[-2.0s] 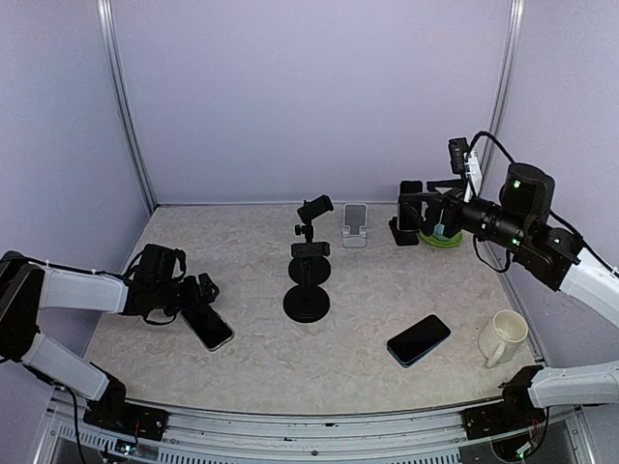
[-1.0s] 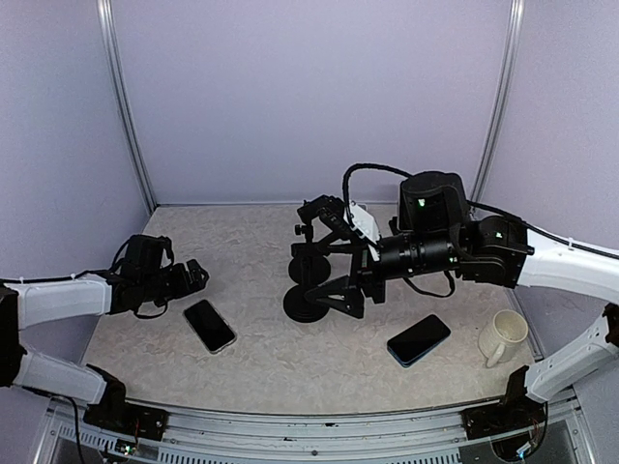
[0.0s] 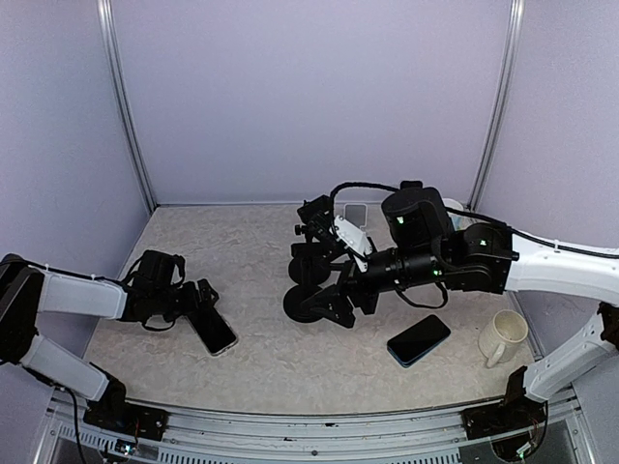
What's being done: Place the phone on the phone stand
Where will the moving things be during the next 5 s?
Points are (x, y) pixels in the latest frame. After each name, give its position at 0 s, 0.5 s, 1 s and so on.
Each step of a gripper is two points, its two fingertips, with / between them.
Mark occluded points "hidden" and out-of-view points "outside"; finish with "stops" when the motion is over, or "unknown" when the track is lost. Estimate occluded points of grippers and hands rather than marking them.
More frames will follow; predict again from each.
black phone in clear case: (212, 329) (226, 343) (228, 343) (251, 344) (274, 344) (275, 344) (275, 344) (275, 344) (290, 354) (301, 363) (302, 364)
left gripper: (219, 299)/(216, 294) (241, 308)/(238, 303) (232, 326)/(229, 321) (265, 344)/(263, 337) (299, 362)/(297, 354) (271, 312)/(269, 307) (261, 315)/(258, 311) (275, 320)/(272, 315) (291, 338)/(288, 333) (283, 334)/(281, 329) (250, 311)/(248, 306)
right gripper: (301, 305)/(311, 262) (298, 305)/(310, 263) (297, 318)/(308, 273) (297, 316)/(309, 273) (298, 314)/(309, 272) (302, 311)/(310, 270) (294, 334)/(312, 296) (293, 335)/(312, 298) (293, 335)/(312, 299) (294, 340)/(314, 308) (286, 350)/(308, 325)

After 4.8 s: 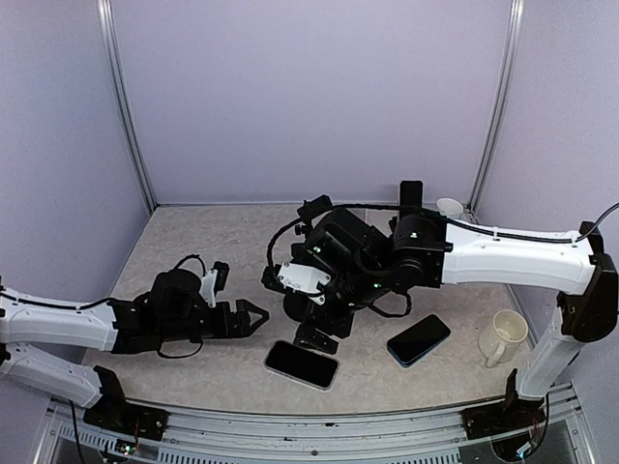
black phone in clear case: (302, 364) (302, 364) (302, 364) (302, 364) (302, 364) (302, 364) (302, 364) (302, 364) (302, 364) (298, 359) (292, 348)
left gripper: (269, 317)/(267, 312) (231, 305)/(229, 300) (218, 302)/(215, 297) (211, 301)/(208, 296) (208, 303)/(205, 298) (207, 306)/(204, 301) stops
right gripper: (295, 343)/(316, 315) (277, 357)/(299, 335) (274, 365)/(293, 343) (274, 372)/(290, 347) (274, 374)/(288, 349) (274, 372)/(288, 348) (274, 372)/(288, 348) (275, 374)/(289, 349) (278, 376)/(291, 349) (276, 370)/(289, 343) (268, 357)/(283, 331)

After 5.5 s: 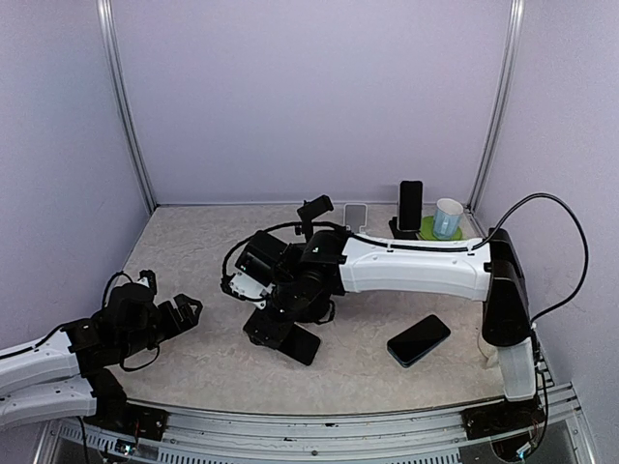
black phone in clear case: (285, 337) (279, 298) (294, 251) (334, 203) (371, 178) (381, 184) (380, 188) (372, 194) (365, 199) (361, 202) (358, 204)
left gripper: (203, 306)/(200, 302) (204, 308)/(201, 303) (205, 309)/(203, 304) (207, 309)/(204, 304) (211, 308)/(208, 303) (216, 303)/(213, 298) (221, 294)/(215, 289) (224, 291)/(206, 288) (226, 287)/(197, 286) stops
right gripper: (261, 345)/(278, 320) (252, 302)/(274, 278) (264, 252)/(290, 229) (306, 198)/(335, 181) (347, 168)/(377, 159) (362, 172)/(391, 168) (362, 179)/(390, 176) (356, 185)/(383, 183) (350, 191)/(375, 189) (346, 194)/(371, 193) (343, 197)/(368, 196)

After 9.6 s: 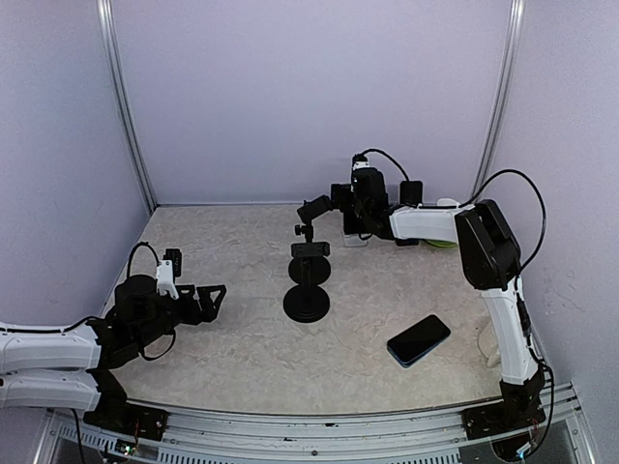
left gripper: (225, 286)/(195, 285) (225, 286)/(195, 285) (225, 286)/(195, 285) (225, 285)/(195, 285) (225, 285)/(195, 285) (227, 289)/(198, 287) (250, 303)/(217, 295) (278, 319)/(240, 305) (275, 318)/(238, 300) (278, 330)/(246, 304) (305, 357)/(276, 323)
right gripper: (332, 196)/(374, 195) (331, 190)/(374, 190) (338, 182)/(380, 182) (349, 178)/(388, 178) (366, 192)/(397, 188) (383, 229)/(397, 218) (387, 246)/(400, 233) (386, 256)/(404, 245) (387, 258)/(403, 246) (388, 252)/(402, 238) (395, 250)/(408, 237)

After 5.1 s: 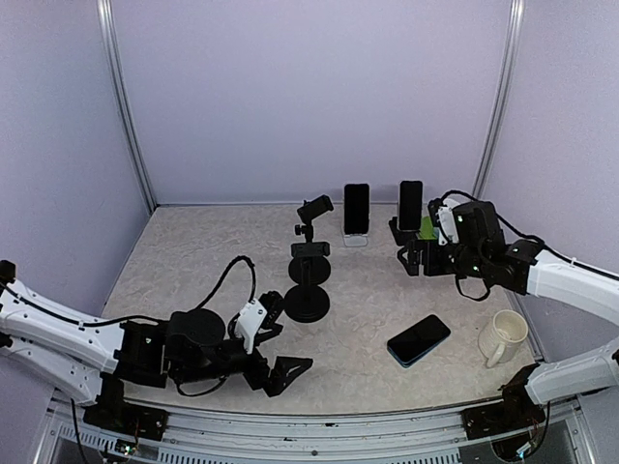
left gripper: (312, 362)/(282, 327) (369, 346)/(341, 324) (412, 338)/(386, 321) (422, 339)/(400, 326) (422, 344)/(399, 330) (421, 349)/(398, 333) (420, 354)/(397, 338) (422, 359)/(397, 340) (422, 359)/(398, 340) stops
right gripper: (398, 254)/(411, 242) (410, 261)/(420, 250) (422, 261)/(431, 249) (427, 256)/(436, 245) (428, 255)/(438, 245) stops

